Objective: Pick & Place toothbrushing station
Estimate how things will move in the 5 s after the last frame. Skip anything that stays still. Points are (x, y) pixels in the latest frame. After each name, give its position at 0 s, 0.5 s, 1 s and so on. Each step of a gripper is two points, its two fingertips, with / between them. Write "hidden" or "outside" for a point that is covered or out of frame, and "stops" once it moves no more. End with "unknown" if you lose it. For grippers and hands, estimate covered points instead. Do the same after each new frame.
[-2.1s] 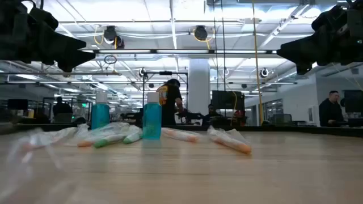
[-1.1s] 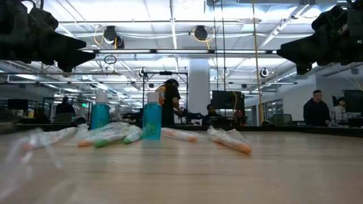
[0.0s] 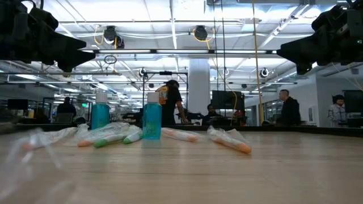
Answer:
wrapped green toothbrush: (58, 135) (58, 135) (58, 135) (58, 135) (58, 135) (58, 135) (58, 135) (58, 135) (58, 134) (73, 110) (108, 55)
robot's left gripper: (97, 56)/(87, 45) (97, 56)/(87, 45) (97, 56)/(87, 45) (97, 56)/(87, 45) (97, 48)/(88, 36) (93, 77)/(96, 60) (71, 115)/(89, 109) (78, 133)/(98, 129) (82, 132)/(90, 132) (108, 106)/(110, 105) (131, 29)/(132, 27)

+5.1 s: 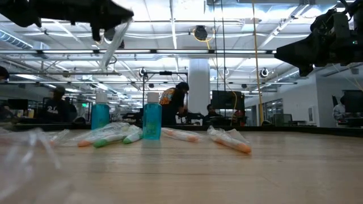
wrapped green toothbrush: (115, 44) (161, 44) (207, 43) (229, 48) (230, 52) (231, 51) (232, 47) (250, 36) (309, 24) (349, 25) (349, 38)
robot's left gripper: (135, 17)/(135, 15) (169, 6)/(169, 3) (222, 5)/(223, 2) (245, 9)/(246, 5) (246, 12)/(248, 8) (247, 10)/(249, 7) (247, 11)/(249, 5) outside (201, 33)/(205, 20) (197, 46)/(201, 34) (196, 47)/(201, 35)
robot's right gripper: (276, 64)/(275, 68) (273, 51)/(271, 55) (262, 37)/(258, 46) (244, 21)/(239, 33) (240, 22)/(235, 33) (237, 31)/(236, 34) (237, 30)/(237, 30) (249, 21)/(249, 22) outside (336, 31)/(335, 32) (332, 61)/(332, 61)

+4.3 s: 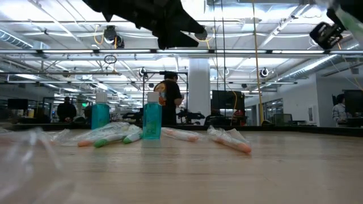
wrapped green toothbrush: (349, 20) (349, 33) (348, 46) (342, 60) stops
robot's left gripper: (198, 44)/(202, 31) (196, 47)/(201, 35) (196, 47)/(201, 35) (197, 47)/(202, 34) (191, 10)/outside (157, 15)/outside (142, 27)/(142, 12) (138, 36)/(138, 21) (136, 50)/(138, 35) (124, 79)/(133, 67) (124, 106)/(137, 101)
robot's right gripper: (331, 15)/(330, 16) (332, 54)/(332, 54) (349, 53)/(344, 58) (362, 33)/(342, 55) outside outside (294, 25)/(289, 34) (292, 30)/(287, 36) (286, 30)/(281, 37) stops

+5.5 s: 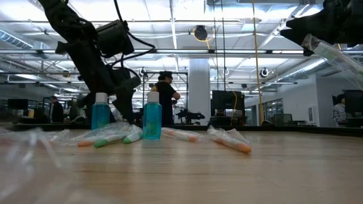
blue mouthwash bottle: (100, 113) (105, 113) (81, 133) (77, 133) stops
wrapped orange toothbrush: (102, 135) (102, 135) (112, 136) stops
wrapped green toothbrush: (112, 139) (112, 139) (126, 139) stops
robot's left gripper: (118, 126)/(134, 122) (118, 131)/(135, 127) (113, 133)/(127, 133) (119, 106)/(127, 104) (131, 84)/(137, 83) (149, 90)/(151, 91) (154, 106)/(157, 106) (158, 108)/(162, 108) (152, 112)/(158, 112) (152, 112)/(158, 110) (148, 113)/(159, 111)

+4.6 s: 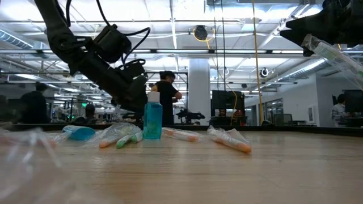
blue mouthwash bottle: hidden hidden hidden hidden (149, 106) (147, 109) (145, 112) (152, 102) (158, 93) (187, 56) (200, 60)
robot's left gripper: (150, 113)/(157, 111) (150, 115)/(161, 114) (151, 121)/(163, 121) (155, 120)/(161, 120) (162, 99)/(164, 98) (157, 102)/(162, 102) (150, 113)/(155, 113) (152, 120)/(155, 120) (163, 101)/(165, 101) (197, 59)/(198, 58) (211, 59)/(212, 57)
robot's right gripper: (285, 31)/(281, 38) (285, 30)/(281, 38) (285, 31)/(281, 39) (285, 31)/(281, 39) (285, 33)/(280, 40) (284, 33)/(279, 40) (284, 33)/(279, 40) (284, 33)/(279, 40) (283, 31)/(278, 39) (262, 30)/(259, 37) (224, 41)/(223, 47)

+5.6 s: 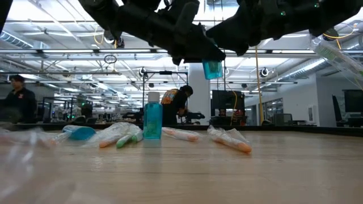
blue mouthwash bottle: (210, 55) (210, 56) (212, 45) (253, 7) hidden hidden hidden hidden hidden hidden hidden
robot's left gripper: (221, 57)/(223, 55) (221, 59)/(223, 57) (219, 60)/(225, 54) (215, 68)/(224, 59) (212, 73)/(221, 65) (211, 75)/(221, 64) (211, 74)/(222, 63) (212, 73)/(222, 62) (206, 59)/(215, 46) (167, 42)/(172, 30) (145, 68)/(153, 58)
robot's right gripper: (204, 42)/(204, 49) (200, 47)/(200, 51) (204, 35)/(204, 38) outside outside outside outside outside outside outside outside

